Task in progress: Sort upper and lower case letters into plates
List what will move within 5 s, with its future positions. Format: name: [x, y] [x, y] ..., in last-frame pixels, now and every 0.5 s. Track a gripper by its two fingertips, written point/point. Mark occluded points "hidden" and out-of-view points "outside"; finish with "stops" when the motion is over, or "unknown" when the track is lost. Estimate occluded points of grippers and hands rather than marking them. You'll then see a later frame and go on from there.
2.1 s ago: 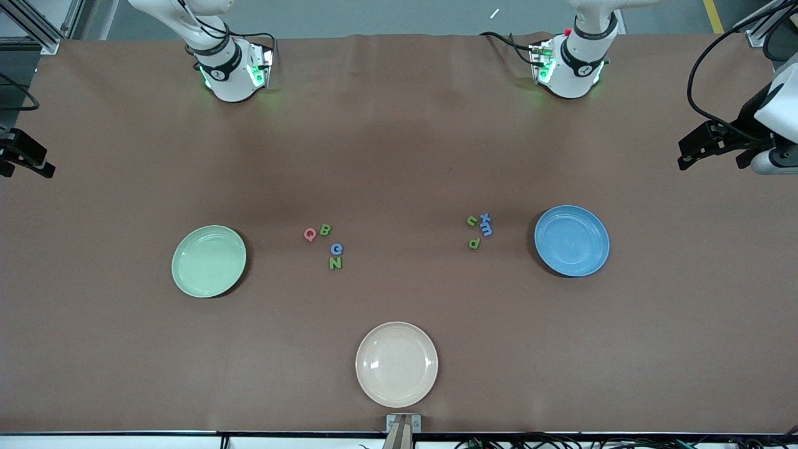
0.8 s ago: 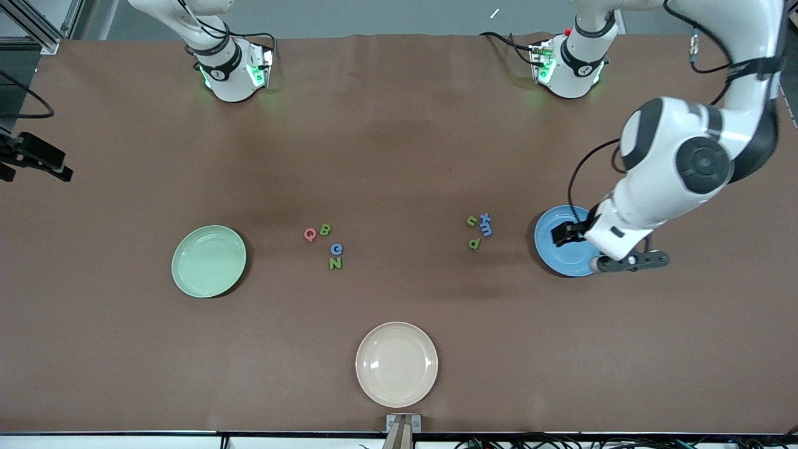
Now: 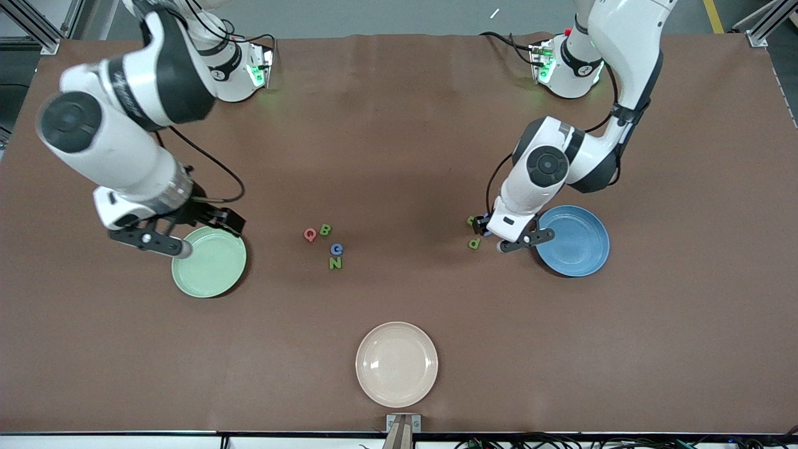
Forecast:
blue lowercase m: [486, 229] hidden hidden hidden hidden hidden hidden hidden hidden hidden [574, 252]
robot's left gripper: [483, 231]/[507, 223] [478, 226]/[498, 220] [479, 226]/[497, 221] [479, 229]/[496, 225] [481, 229]/[496, 225] [482, 229]/[493, 227] [497, 243]/[506, 241] [556, 250]/[565, 247] [575, 244]/[587, 240] [529, 242]/[560, 228] [496, 227]/[517, 216]
robot's right gripper: [200, 223]/[240, 234] [259, 225]/[292, 239] [293, 225]/[322, 239] [296, 226]/[321, 241] [294, 229]/[317, 243] [297, 231]/[315, 242] [302, 234]/[311, 240] [300, 238]/[309, 244] [240, 262]/[251, 266] [196, 274]/[208, 276] [189, 275]/[208, 278]

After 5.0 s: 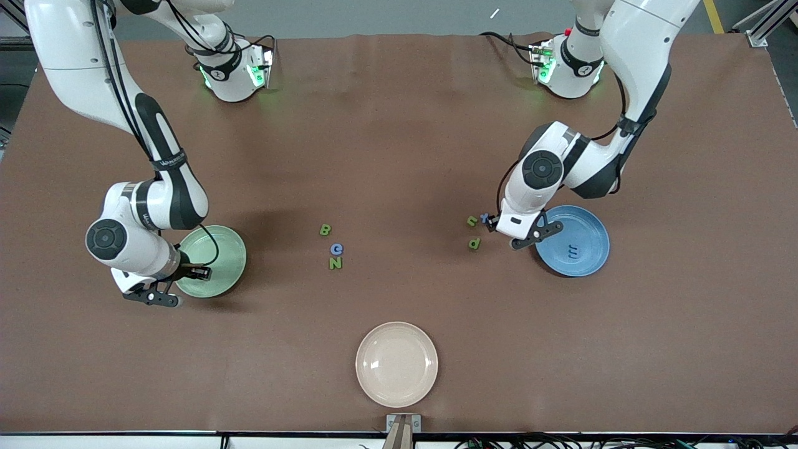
green letter B: [325, 229] [325, 229] [325, 229] [325, 229] [325, 229] [325, 229] [320, 235] [288, 254] [225, 273] [200, 277] [202, 279]
blue lowercase x: [485, 218] hidden hidden hidden hidden hidden hidden hidden [580, 247] stops
robot's left gripper: [497, 227]/[520, 216] [485, 225]/[503, 215] [482, 222]/[499, 213] [483, 221]/[498, 214] [489, 220]/[497, 216] [519, 232]/[527, 227] [575, 246]/[584, 242] [547, 247]/[575, 232] [498, 230]/[517, 220] [474, 225]/[490, 216] [473, 223]/[486, 215]
robot's right gripper: [190, 275]/[207, 278] [211, 268]/[236, 271] [285, 237]/[313, 243] [307, 224]/[333, 230] [314, 225]/[338, 231] [320, 228]/[333, 231] [322, 230]/[331, 232] [281, 256]/[290, 258] [217, 273]/[227, 273] [194, 273]/[212, 272] [237, 267]/[265, 268]

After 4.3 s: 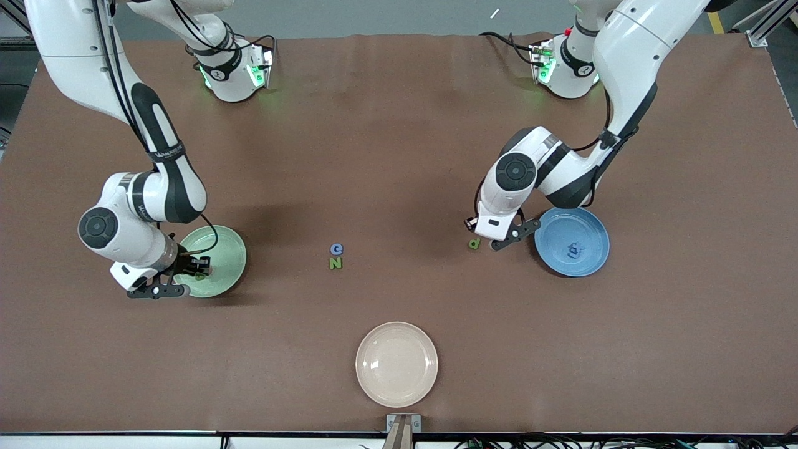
blue letter G: [337, 249] [337, 249] [337, 249] [337, 249] [337, 249] [337, 249] [337, 249] [337, 249] [337, 249] [332, 251] [314, 256]
robot's left gripper: [479, 226]/[496, 216] [472, 223]/[486, 215] [474, 223]/[484, 217] [482, 226]/[485, 224] [530, 239]/[533, 238] [567, 246]/[576, 241] [534, 252]/[563, 236] [482, 255]/[506, 238] [470, 250]/[491, 235] [468, 245]/[484, 233] [470, 244]/[483, 234]
robot's right gripper: [195, 273]/[206, 272] [211, 271]/[239, 271] [286, 250]/[315, 254] [318, 237]/[346, 241] [325, 244]/[352, 249] [329, 247]/[349, 250] [330, 247]/[347, 250] [331, 248]/[345, 250] [331, 248]/[344, 250] [330, 249]/[341, 252] [309, 253]/[320, 255]

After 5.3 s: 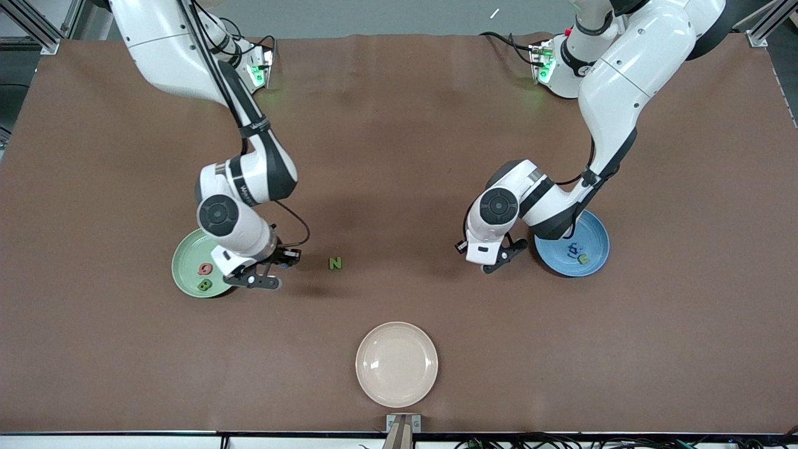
blue letter G: [283, 263] [226, 274] [219, 278] [217, 279] [217, 279] [217, 279] [217, 279] [217, 279] [217, 279] hidden hidden
green letter N: [335, 263] [335, 263] [335, 263] [335, 263] [335, 263] [335, 263] [335, 263] [335, 263] [335, 263] [310, 266] [281, 268]
robot's left gripper: [471, 243]/[482, 235] [471, 243]/[482, 236] [494, 258]/[505, 250] [560, 258]/[571, 249] [561, 247]/[583, 230] [576, 262]/[608, 238] [615, 263]/[655, 240] [662, 238]/[710, 220] [705, 186]/[753, 174] [695, 167]/[745, 159] [690, 167]/[740, 159]
robot's right gripper: [276, 262]/[288, 263] [220, 273]/[233, 272] [199, 274]/[216, 273] [228, 268]/[258, 269] [291, 256]/[322, 260] [313, 263]/[343, 266] [318, 265]/[347, 268] [326, 263]/[350, 266] [330, 263]/[345, 265] [331, 264]/[342, 265] [301, 265]/[312, 266]

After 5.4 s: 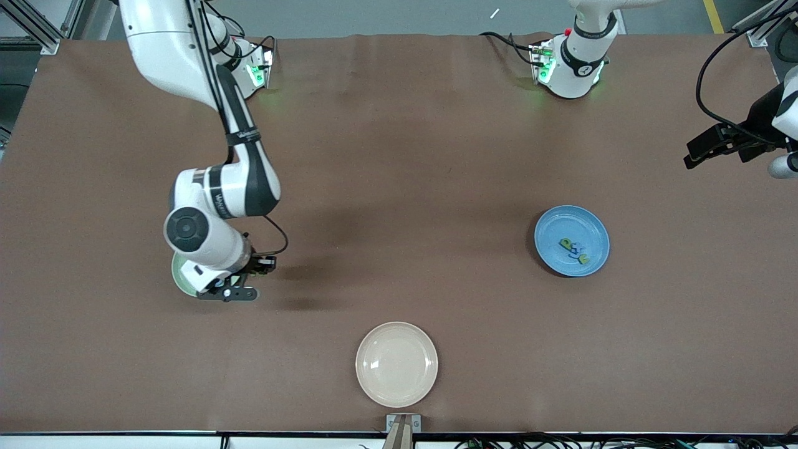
green letter N: [258, 271] [246, 267] [234, 264] stops
robot's left gripper: [688, 166]/[738, 159] [689, 167]/[739, 159] [692, 168]/[742, 160] [690, 172]/[739, 164] [689, 173]/[739, 165] [689, 174]/[739, 167] [689, 174]/[738, 167] [690, 175]/[739, 167] [688, 173]/[740, 169] [671, 166]/[722, 165] [650, 165]/[701, 164]
robot's right gripper: [254, 270]/[266, 270] [206, 275]/[219, 274] [198, 270]/[221, 268] [180, 275]/[210, 272] [149, 264]/[183, 260] [100, 238]/[145, 234] [53, 223]/[101, 220] [9, 204]/[63, 200] outside/[56, 168] outside/[47, 147] outside/[42, 150]

